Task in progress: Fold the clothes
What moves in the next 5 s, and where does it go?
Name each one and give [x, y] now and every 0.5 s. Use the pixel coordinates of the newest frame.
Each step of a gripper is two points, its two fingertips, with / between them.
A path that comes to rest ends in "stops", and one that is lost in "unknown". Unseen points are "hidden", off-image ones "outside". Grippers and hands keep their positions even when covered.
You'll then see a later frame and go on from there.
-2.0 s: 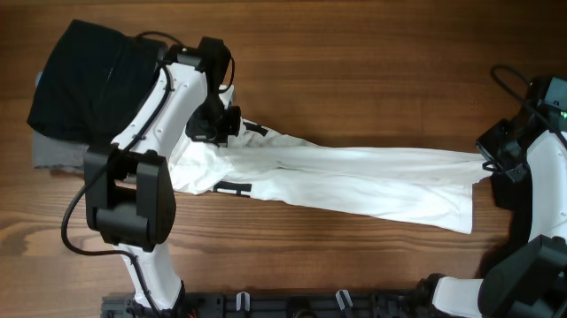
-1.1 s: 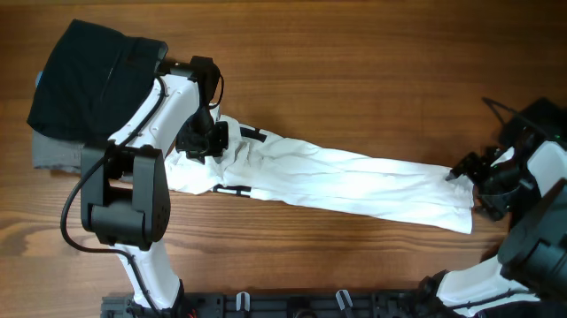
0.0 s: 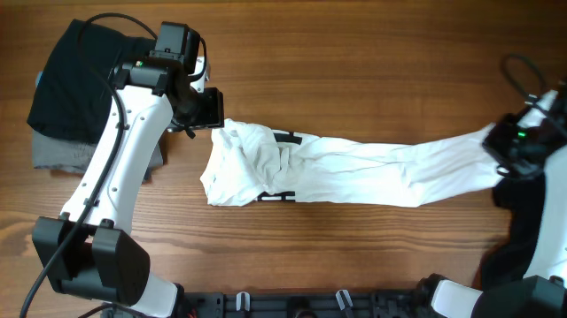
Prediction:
white shirt with black print: [337, 169] [302, 166] [299, 169] [304, 170] [308, 171] [301, 171] [264, 172] [287, 180] [287, 181] [289, 181] [295, 182]
robot's left gripper: [195, 121]/[221, 119] [193, 121]/[224, 119] [189, 123]/[228, 120] [194, 154]/[229, 143] [218, 160]/[249, 152] [261, 179]/[261, 179] [223, 140]/[224, 140] [288, 166]/[296, 168] [269, 145]/[271, 145] [210, 111]/[210, 111] [225, 115]/[226, 114]
robot's right gripper: [481, 145]/[482, 146] [340, 135]/[342, 136] [301, 152]/[332, 158] [328, 137]/[359, 144] [328, 138]/[360, 145] [328, 139]/[360, 145] [329, 139]/[361, 145] [344, 138]/[377, 146] [341, 136]/[370, 139] [266, 157]/[275, 154] [349, 167]/[361, 167]

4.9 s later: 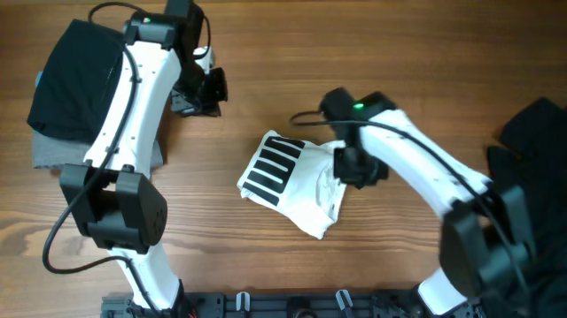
white shirt with black print: [295, 182] [295, 182] [295, 182] [297, 182] [301, 181] [269, 160] [182, 106] [110, 66] [106, 72] stops
robot's left gripper: [219, 113]/[220, 113] [227, 142]/[234, 141] [211, 161]/[245, 150] [251, 218]/[279, 193] [284, 199]/[292, 189] [260, 194]/[261, 194] [162, 30]/[163, 30] [78, 111]/[94, 82] [78, 71]/[111, 50] [181, 96]/[238, 105] [173, 95]/[231, 102]
robot's right gripper: [354, 183]/[361, 183] [318, 147]/[327, 147] [308, 168]/[312, 168] [307, 167]/[311, 168] [307, 167]/[311, 168] [324, 150]/[331, 151] [339, 132]/[346, 134] [340, 137]/[347, 138] [342, 111]/[357, 113] [359, 135]/[401, 126] [347, 127]/[390, 130]

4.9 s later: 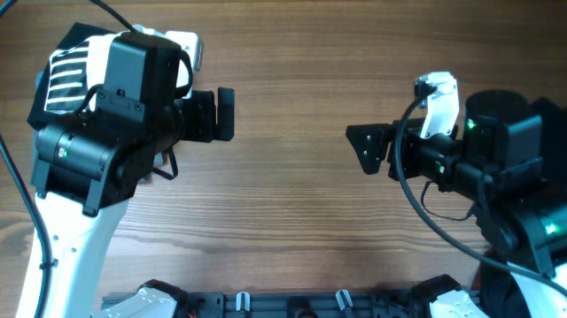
robot's left gripper: [173, 95]/[231, 102] [172, 95]/[231, 102] [172, 95]/[231, 102] [172, 95]/[231, 102] [172, 95]/[231, 102] [172, 95]/[231, 102] [125, 71]/[187, 69] [125, 163]/[176, 159] [144, 167]/[189, 164] [148, 170]/[192, 167] [148, 170]/[192, 167]
robot's right gripper: [349, 129]/[393, 124] [334, 118]/[375, 98] [339, 171]/[378, 122] [348, 198]/[388, 164] [350, 194]/[390, 164] stops

